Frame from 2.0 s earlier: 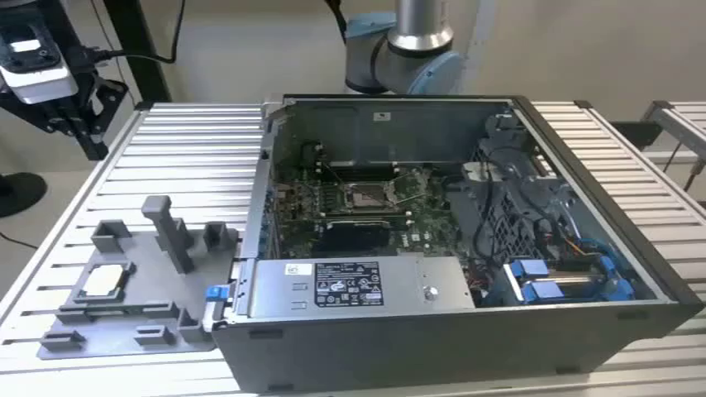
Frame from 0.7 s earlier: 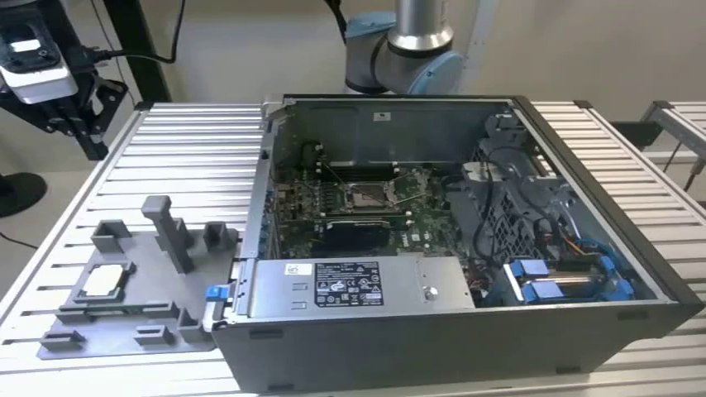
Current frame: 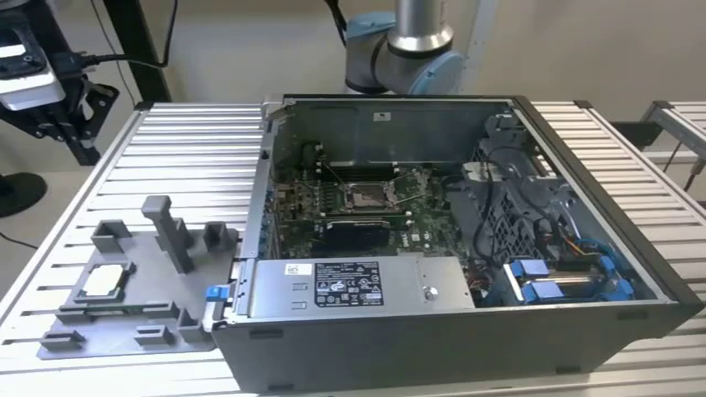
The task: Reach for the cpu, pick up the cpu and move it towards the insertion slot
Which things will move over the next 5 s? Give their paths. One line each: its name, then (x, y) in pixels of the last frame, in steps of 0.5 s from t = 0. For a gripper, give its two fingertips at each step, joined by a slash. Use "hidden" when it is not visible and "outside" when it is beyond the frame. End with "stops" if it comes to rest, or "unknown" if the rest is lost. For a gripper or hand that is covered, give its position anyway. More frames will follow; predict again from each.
gripper: (90, 159)/(90, 159) (80, 165)/(80, 165) (68, 170)/(68, 170) (61, 175)/(61, 175) (60, 175)/(60, 175) (60, 175)/(60, 175) (60, 175)/(60, 175) (95, 166)/(12, 168) (95, 166)/(12, 168) (95, 166)/(12, 169) (98, 171)/(16, 173)

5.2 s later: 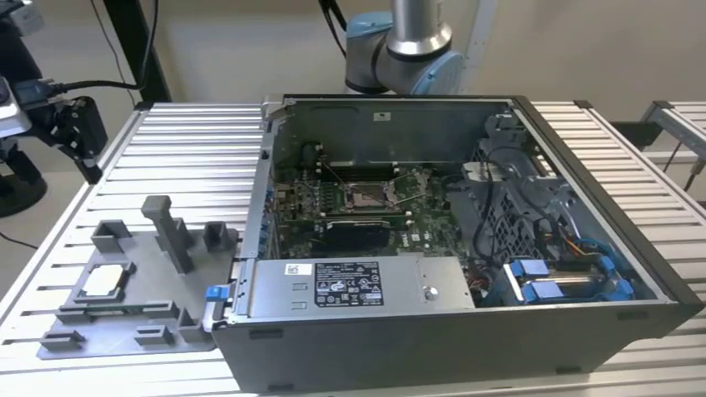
gripper: (99, 173)/(18, 176) (101, 179)/(21, 181) (104, 184)/(25, 187) (107, 189)/(29, 192) (109, 192)/(32, 195) (109, 193)/(32, 195) (109, 193)/(32, 196) (111, 196)/(35, 199) (113, 200)/(38, 203) (116, 205)/(42, 208) (118, 209)/(45, 212)

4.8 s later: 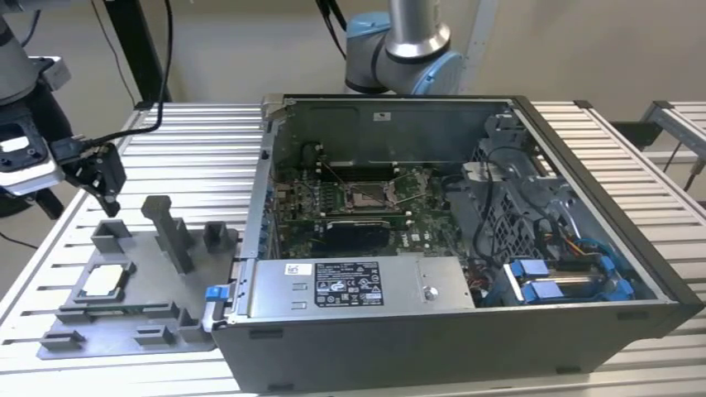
gripper: (117, 207)/(43, 210) (120, 212)/(47, 215) (118, 218)/(46, 221) (115, 226)/(43, 229) (116, 233)/(44, 236) (116, 240)/(45, 243) (117, 248)/(46, 251) (119, 254)/(49, 257) (121, 258)/(52, 261) (124, 262)/(55, 265) (125, 264)/(57, 267)

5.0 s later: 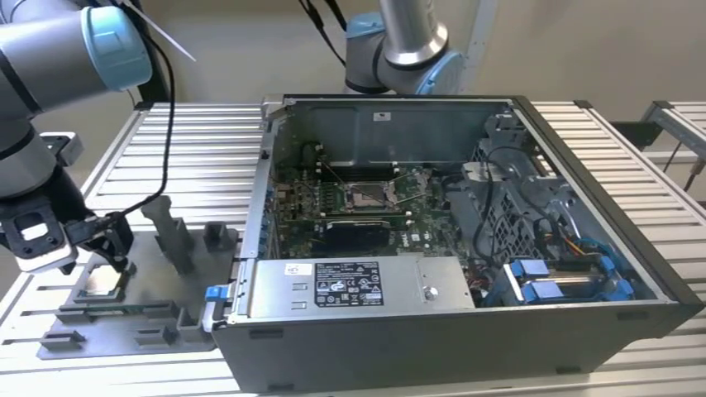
gripper: (125, 264)/(57, 267) (126, 266)/(59, 270) (127, 269)/(60, 272) (129, 271)/(62, 275) (130, 273)/(64, 277) (131, 275)/(66, 279) (131, 275)/(66, 279) (131, 275)/(66, 279) (103, 282)/(103, 282) stops

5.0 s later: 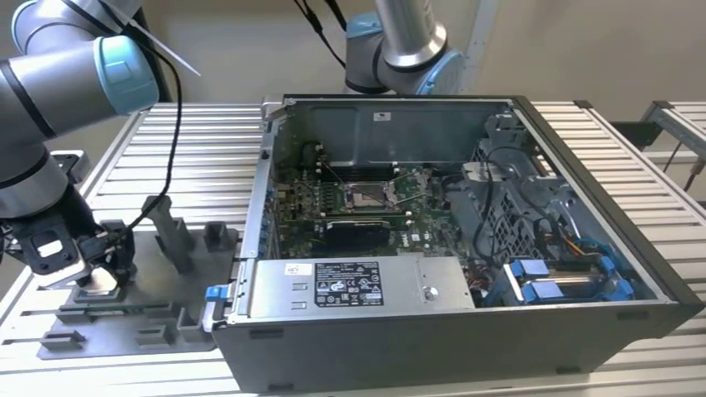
silver square CPU: (103, 280) (103, 280) (100, 277) (97, 274) (93, 270) (89, 265) (85, 261) (81, 256) (77, 251) (72, 246) (67, 241)
gripper: (103, 282)/(103, 282) (103, 282)/(103, 282) (102, 280)/(102, 280) (99, 277)/(99, 277) (96, 273)/(96, 273) (92, 268)/(92, 268) (89, 264)/(89, 264) (85, 259)/(85, 259) (81, 254)/(81, 254) (76, 249)/(76, 249) (72, 244)/(72, 244)

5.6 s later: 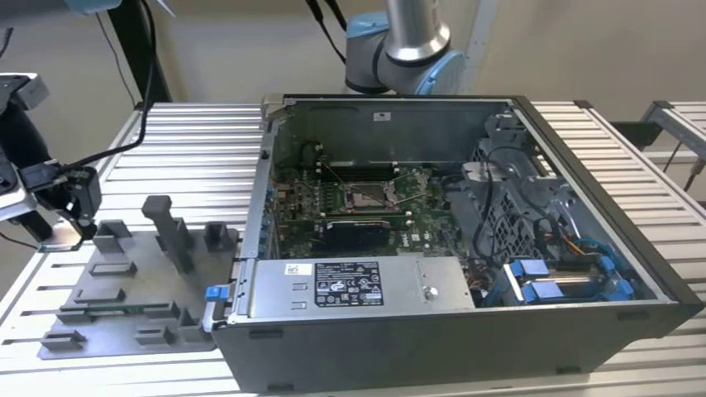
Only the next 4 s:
silver square CPU: (62, 235) (57, 229) (51, 223) (46, 217) (41, 211) (36, 206) (31, 202) (26, 197) (21, 193)
gripper: (67, 237)/(67, 237) (62, 231)/(62, 231) (57, 225)/(57, 225) (52, 219)/(52, 219) (47, 213)/(47, 213) (43, 208)/(43, 208) (39, 203)/(39, 203) (34, 198)/(34, 198) (30, 192)/(30, 192)

